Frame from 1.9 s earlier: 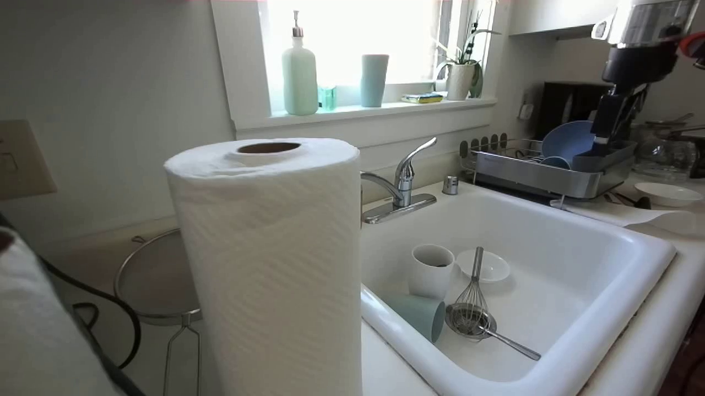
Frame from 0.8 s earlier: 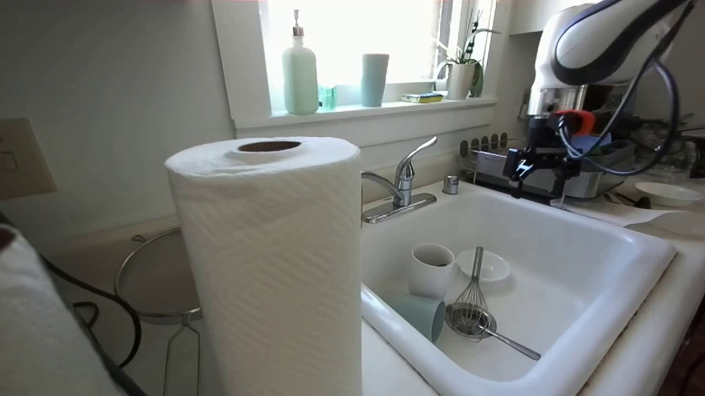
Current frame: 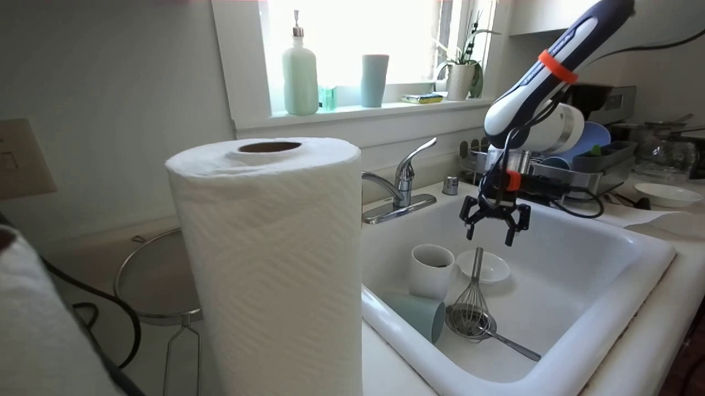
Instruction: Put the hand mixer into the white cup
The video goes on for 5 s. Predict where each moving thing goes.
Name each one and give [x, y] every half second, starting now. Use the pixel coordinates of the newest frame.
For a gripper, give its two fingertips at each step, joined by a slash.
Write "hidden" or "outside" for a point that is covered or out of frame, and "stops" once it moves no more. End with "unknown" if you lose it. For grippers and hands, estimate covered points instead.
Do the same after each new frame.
metal wire whisk: [471, 296] [471, 296] [471, 296] [471, 296] [471, 296] [472, 295] [474, 288] [476, 281] [485, 255] [481, 219] [454, 199]
gripper: [508, 244]/[472, 239] [503, 252]/[468, 246] [513, 263]/[477, 259] [513, 267]/[478, 262] [504, 263]/[471, 258] [490, 265]/[472, 262] [484, 265]/[476, 264] [478, 246]/[470, 245] [486, 213]/[478, 213] [493, 178]/[484, 178] [469, 149]/[460, 148]

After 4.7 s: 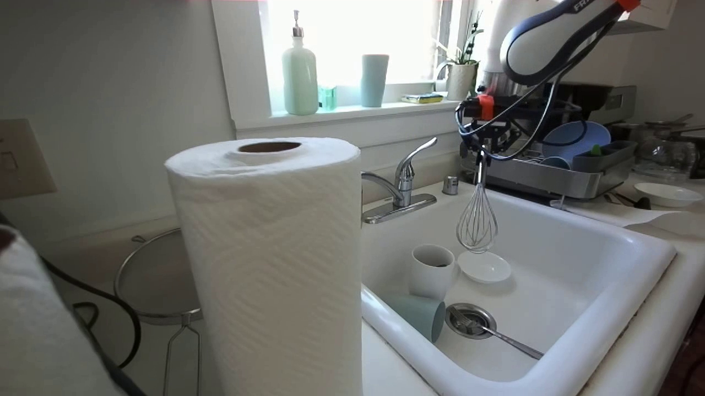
metal wire whisk: [478, 207] [443, 197] [433, 210] [435, 221] [436, 227] stops
gripper: [488, 165]/[479, 164] [459, 146]/[451, 145] [447, 156]/[439, 154] [448, 167]/[440, 166] [449, 173]/[441, 172] [447, 178]/[438, 178] [455, 183]/[431, 181] [461, 183]/[424, 181] [446, 176]/[409, 172] [449, 185]/[412, 181] [497, 175]/[459, 172]

